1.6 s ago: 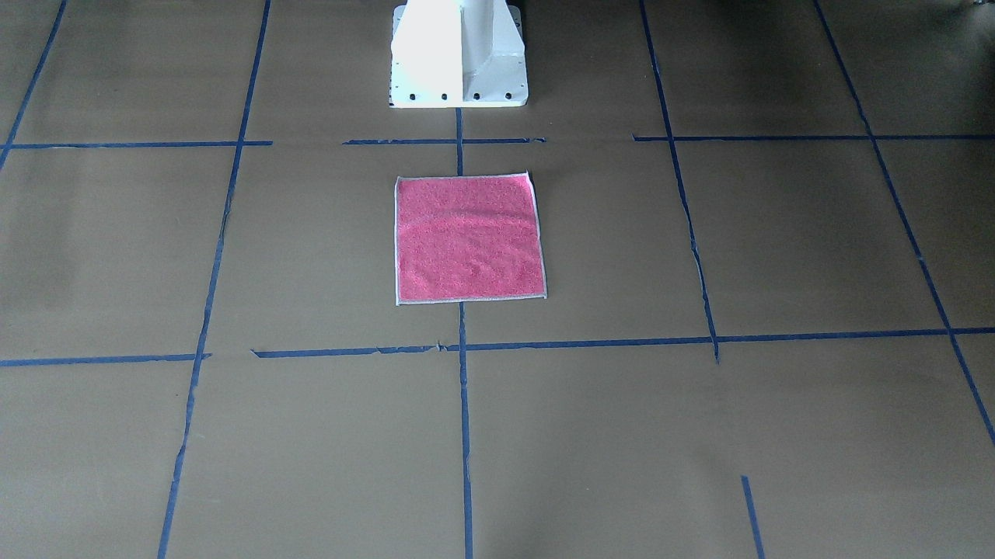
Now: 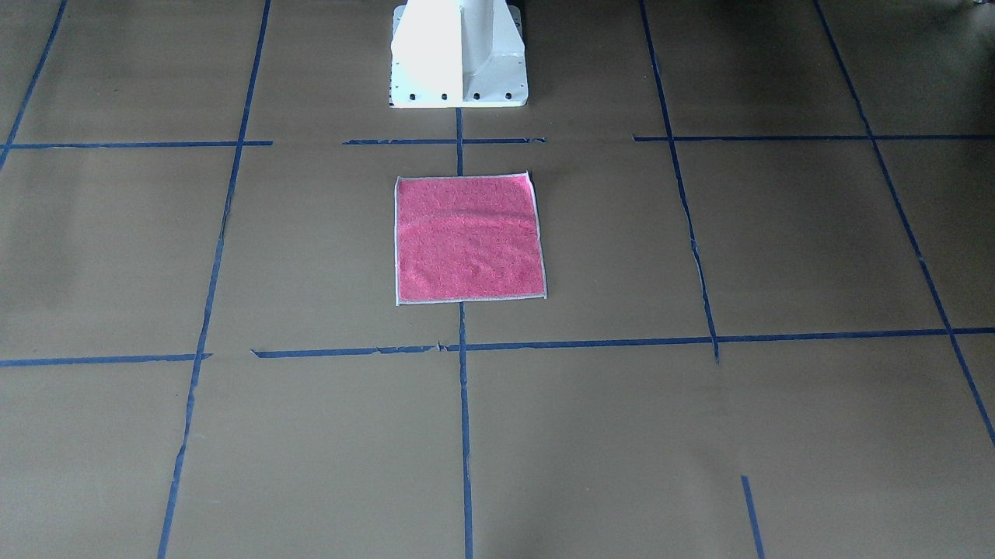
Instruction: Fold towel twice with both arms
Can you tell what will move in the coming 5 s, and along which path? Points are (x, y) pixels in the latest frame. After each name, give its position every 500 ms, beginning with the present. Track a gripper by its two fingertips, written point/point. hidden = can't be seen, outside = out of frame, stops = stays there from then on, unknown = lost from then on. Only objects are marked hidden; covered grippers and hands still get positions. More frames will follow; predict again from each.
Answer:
robot's left gripper: outside outside outside outside/(945, 152) (905, 167)/(850, 157) (764, 176)/(711, 169) (658, 164)/(609, 170) (595, 158)/(548, 168) (588, 159)/(541, 170) stops
robot's right gripper: outside outside outside (80, 195)/(21, 204) (225, 187)/(172, 191) (356, 169)/(307, 166) (411, 159)/(364, 149) (413, 182)/(374, 166) (414, 190)/(377, 173) (416, 190)/(384, 174) (415, 184)/(388, 171)

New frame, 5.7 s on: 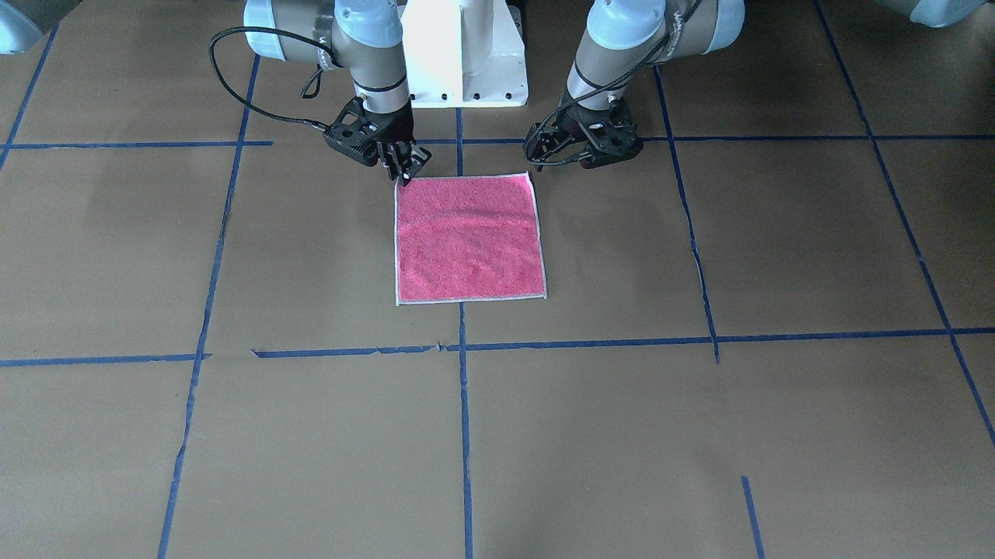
pink and grey towel: (468, 238) (468, 238) (468, 238) (468, 238) (468, 238) (468, 238) (464, 233) (454, 225) (447, 220) (446, 231) (446, 246)
robot's left gripper: (584, 158)/(537, 169) (583, 156)/(536, 168) (561, 166)/(517, 179) (542, 176)/(516, 184) (537, 176)/(518, 182) (527, 178)/(526, 179) (519, 175)/(518, 175) (512, 169)/(512, 169) (509, 168)/(508, 168) (516, 193)/(515, 193) (518, 236)/(517, 236)
robot's right gripper: (409, 183)/(396, 176) (406, 184)/(395, 178) (403, 179)/(403, 179) (403, 177)/(403, 177) (403, 176)/(403, 176) (403, 176)/(403, 176) (395, 171)/(395, 171) (384, 153)/(384, 153) (383, 152)/(383, 152) (371, 193)/(371, 193) (378, 240)/(378, 240)

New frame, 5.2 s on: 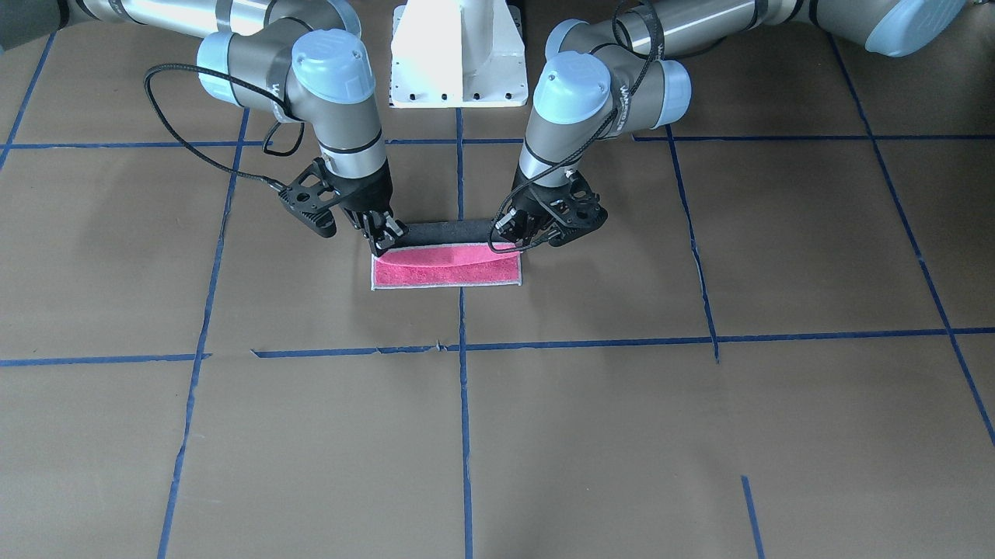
robot's left gripper: (519, 247)/(519, 248) (524, 262)/(523, 263) (539, 280)/(516, 290) (545, 251)/(507, 266) (537, 228)/(507, 247) (532, 223)/(503, 242) (530, 226)/(507, 242) (520, 234)/(516, 237) (527, 236)/(526, 236) (488, 232)/(487, 232) (414, 238)/(413, 238)
robot's right gripper: (381, 251)/(381, 251) (382, 270)/(382, 270) (387, 281)/(375, 271) (385, 277)/(347, 248) (356, 266)/(316, 238) (349, 264)/(309, 236) (348, 265)/(308, 236) (348, 265)/(308, 236) (348, 264)/(308, 236) (301, 258)/(260, 230) (246, 260)/(205, 232)

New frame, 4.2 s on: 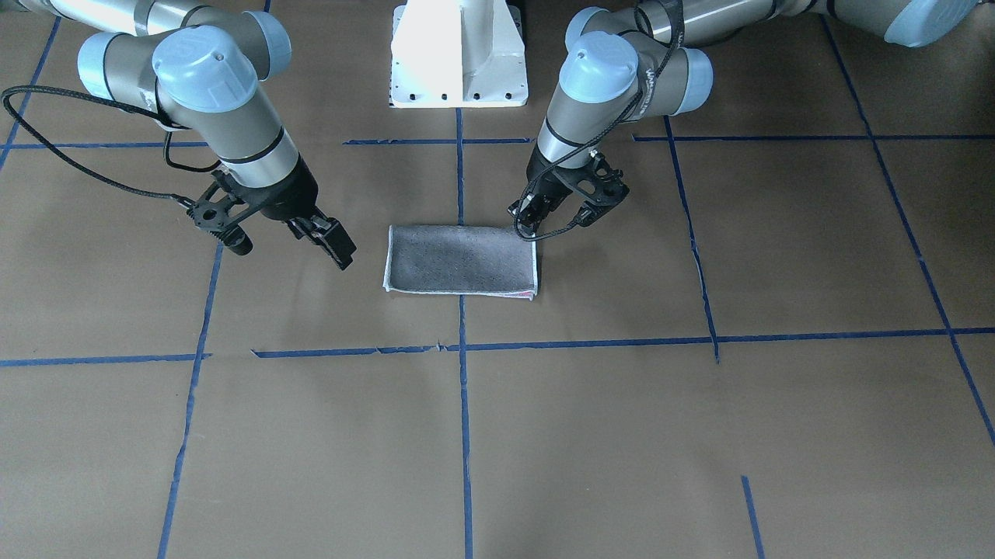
pink and grey towel: (462, 259) (448, 259) (434, 259) (420, 259) stops
robot's left gripper: (526, 233)/(525, 233) (460, 236)/(459, 237) (404, 237)/(403, 237) (381, 237)/(381, 237) (390, 225)/(356, 233) (456, 197)/(402, 206) (610, 205)/(553, 207) (812, 213)/(752, 203) outside/(950, 177) outside/(993, 172) outside/(993, 176)
robot's right gripper: (344, 264)/(304, 235) (274, 257)/(233, 229) (243, 260)/(202, 232) (241, 259)/(200, 231) (236, 261)/(195, 233) (199, 268)/(154, 243) (130, 267)/(77, 251) (30, 240)/outside outside outside outside

